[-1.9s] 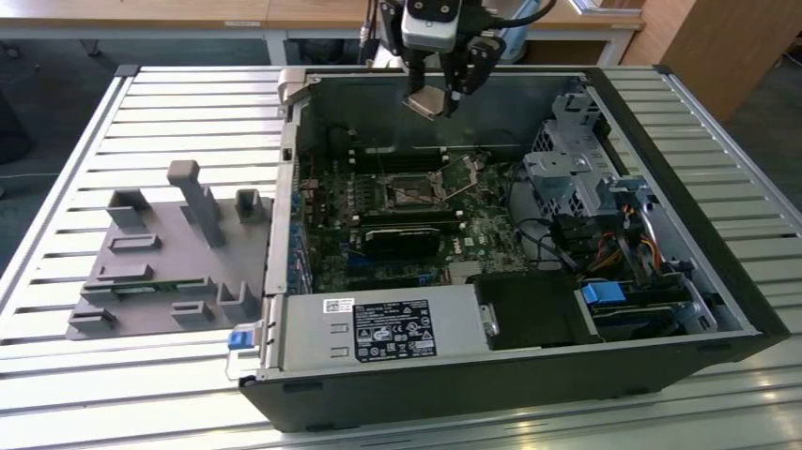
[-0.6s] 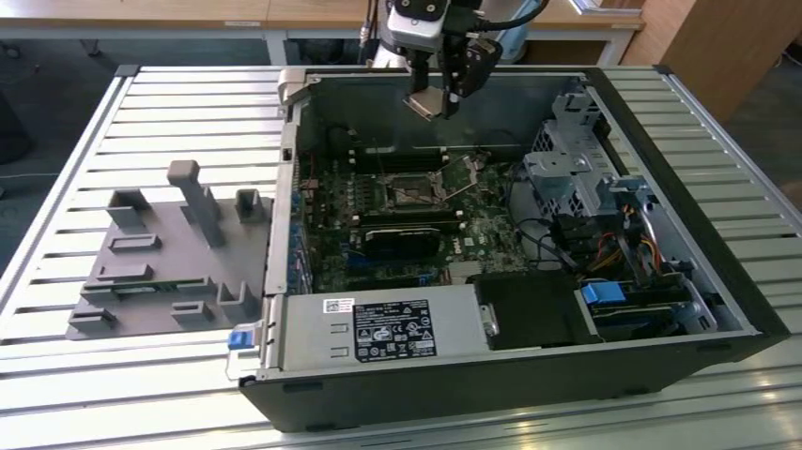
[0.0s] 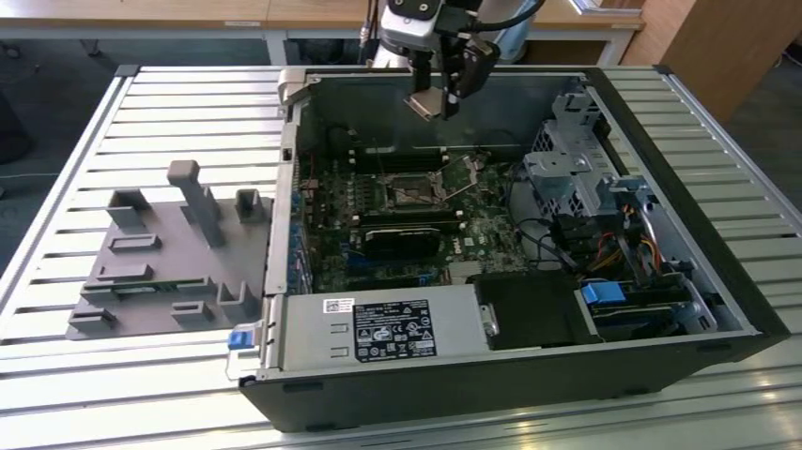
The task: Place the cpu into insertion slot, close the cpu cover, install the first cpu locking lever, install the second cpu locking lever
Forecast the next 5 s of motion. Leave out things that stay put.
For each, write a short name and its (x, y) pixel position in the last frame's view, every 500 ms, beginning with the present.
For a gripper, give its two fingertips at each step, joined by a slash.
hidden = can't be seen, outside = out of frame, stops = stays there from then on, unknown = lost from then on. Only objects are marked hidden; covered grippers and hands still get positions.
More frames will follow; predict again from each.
gripper: (448, 142)/(422, 122) (448, 143)/(424, 122) (447, 144)/(425, 122) (447, 145)/(426, 122) (447, 146)/(428, 122) (446, 147)/(429, 123) (445, 148)/(431, 123) (444, 149)/(433, 124) (442, 151)/(434, 125) (442, 155)/(434, 130) (441, 160)/(433, 135)

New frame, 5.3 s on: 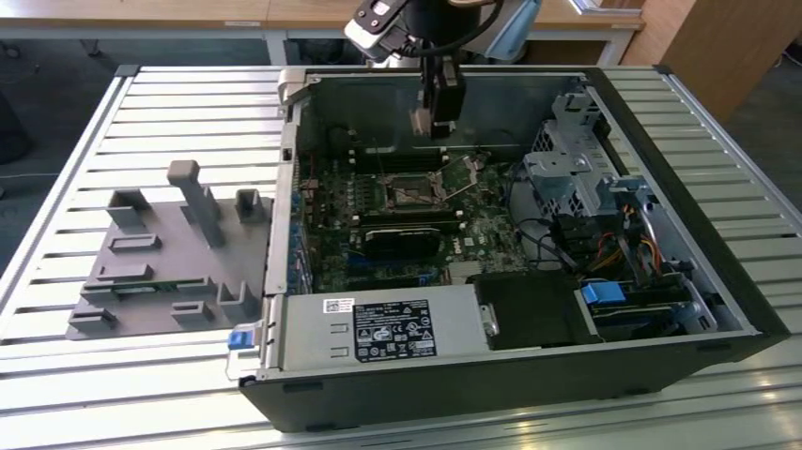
silver CPU chip: (430, 120) (429, 124) (429, 128) (429, 131) (429, 132) (427, 135) (427, 137) (426, 140) (426, 143) stops
gripper: (441, 163)/(433, 137) (440, 166)/(433, 141) (440, 169)/(433, 144) (440, 171)/(432, 146) (439, 173)/(432, 148) (439, 175)/(432, 150) (439, 177)/(432, 152) (439, 180)/(432, 154) (438, 182)/(431, 157) stops

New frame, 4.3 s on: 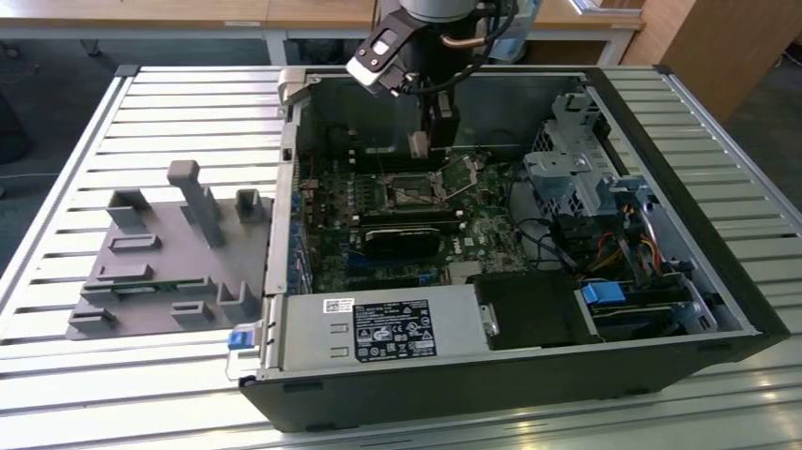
silver CPU chip: (426, 144) (425, 146) (424, 149) (424, 153) (424, 156) (423, 159) stops
gripper: (438, 183)/(431, 158) (438, 186)/(431, 161) (437, 188)/(430, 163) (436, 190)/(430, 166) (436, 194)/(429, 170) (436, 197)/(429, 172) stops

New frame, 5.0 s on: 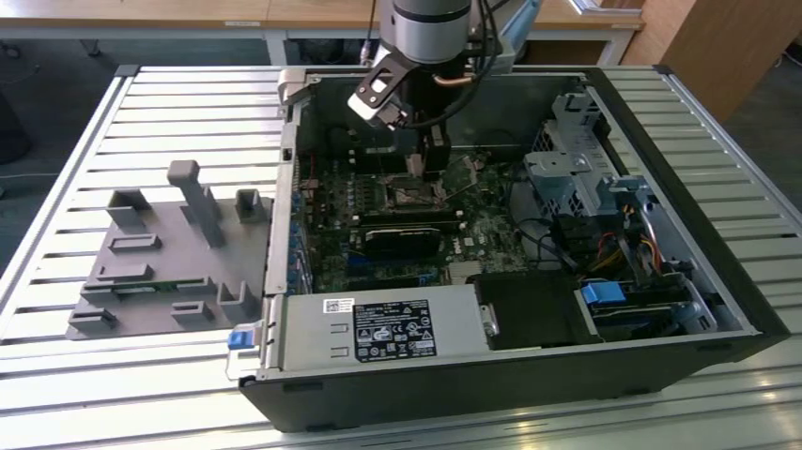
silver CPU chip: (421, 165) (419, 169) (418, 171) (416, 174) (415, 176) (414, 179) (412, 181) (411, 183) stops
gripper: (434, 202)/(428, 178) (433, 204)/(427, 181) (431, 206)/(425, 182) (429, 208)/(423, 185) (427, 211)/(421, 188) (425, 213)/(419, 190) (424, 216)/(419, 193) stops

